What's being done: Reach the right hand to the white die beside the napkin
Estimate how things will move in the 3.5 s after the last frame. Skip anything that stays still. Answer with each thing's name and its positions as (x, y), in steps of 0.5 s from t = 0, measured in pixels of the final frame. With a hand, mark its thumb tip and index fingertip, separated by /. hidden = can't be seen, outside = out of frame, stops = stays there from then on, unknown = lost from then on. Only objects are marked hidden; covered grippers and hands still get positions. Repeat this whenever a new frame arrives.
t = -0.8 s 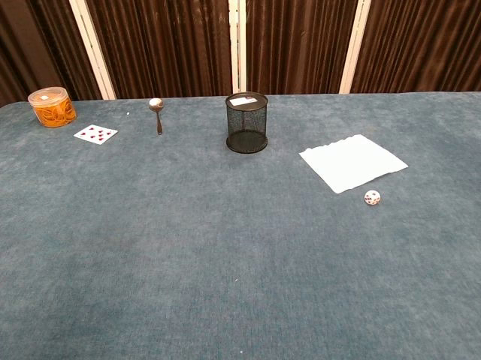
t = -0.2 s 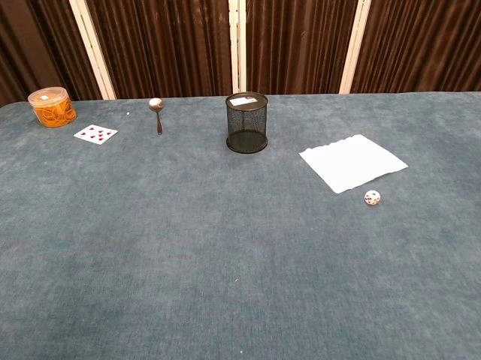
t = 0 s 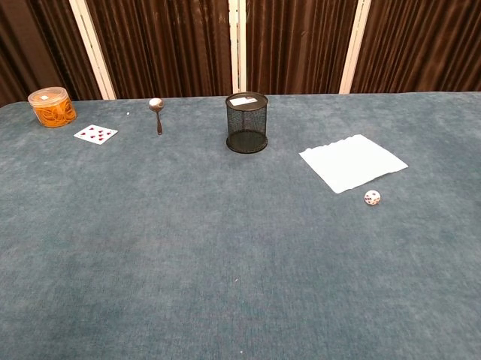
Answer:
white die: (372, 198) (372, 198) (372, 198) (372, 198) (371, 189) (381, 148) (285, 223) (285, 225)
right robot hand: outside outside (407, 195)/(393, 171) (381, 202)/(373, 187) (374, 192)/(368, 182) (390, 147)/(380, 138) outside outside

